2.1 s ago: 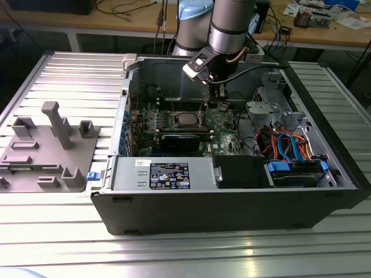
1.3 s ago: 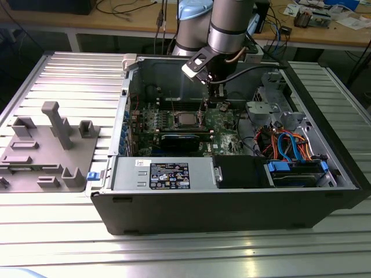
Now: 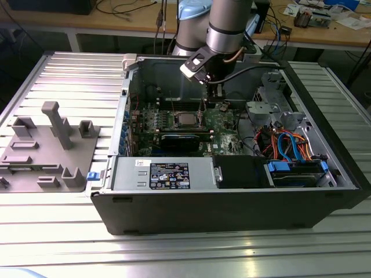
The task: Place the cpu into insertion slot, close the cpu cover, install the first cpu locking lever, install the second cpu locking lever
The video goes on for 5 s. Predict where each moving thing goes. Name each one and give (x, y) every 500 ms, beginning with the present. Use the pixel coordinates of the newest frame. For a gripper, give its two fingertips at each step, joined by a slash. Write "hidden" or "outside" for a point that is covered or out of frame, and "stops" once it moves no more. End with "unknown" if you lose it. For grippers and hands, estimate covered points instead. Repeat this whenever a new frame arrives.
metal CPU socket cover: (201, 109) (197, 112) (194, 114) (190, 116) (187, 118) stops
gripper: (210, 109)/(210, 109) (210, 109)/(210, 109) (209, 109)/(209, 109) (209, 109)/(208, 109) (208, 109)/(208, 109) (208, 110)/(208, 109) (208, 110)/(208, 110) (204, 110)/(204, 110) (201, 110)/(201, 110) (199, 111)/(199, 111) (196, 111)/(196, 111)

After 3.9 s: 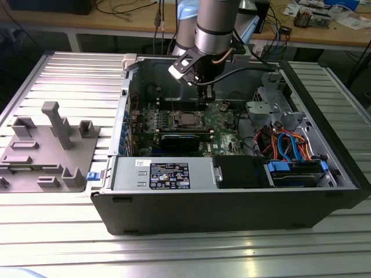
gripper: (202, 110)/(202, 110) (199, 111)/(199, 110) (197, 111)/(197, 111) (192, 113)/(192, 113) (188, 115)/(188, 115) (186, 116)/(186, 116) (184, 117)/(184, 117) (181, 118)/(181, 118) stops

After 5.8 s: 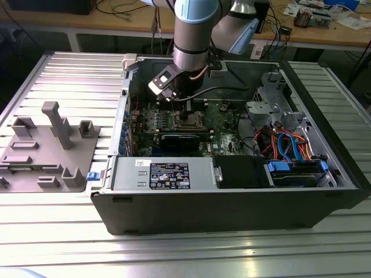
gripper: (184, 120)/(184, 120) (187, 120)/(187, 120) (188, 120)/(188, 120) (189, 120)/(189, 120) (189, 120)/(189, 120) (189, 119)/(189, 119) (189, 117)/(189, 117) stops

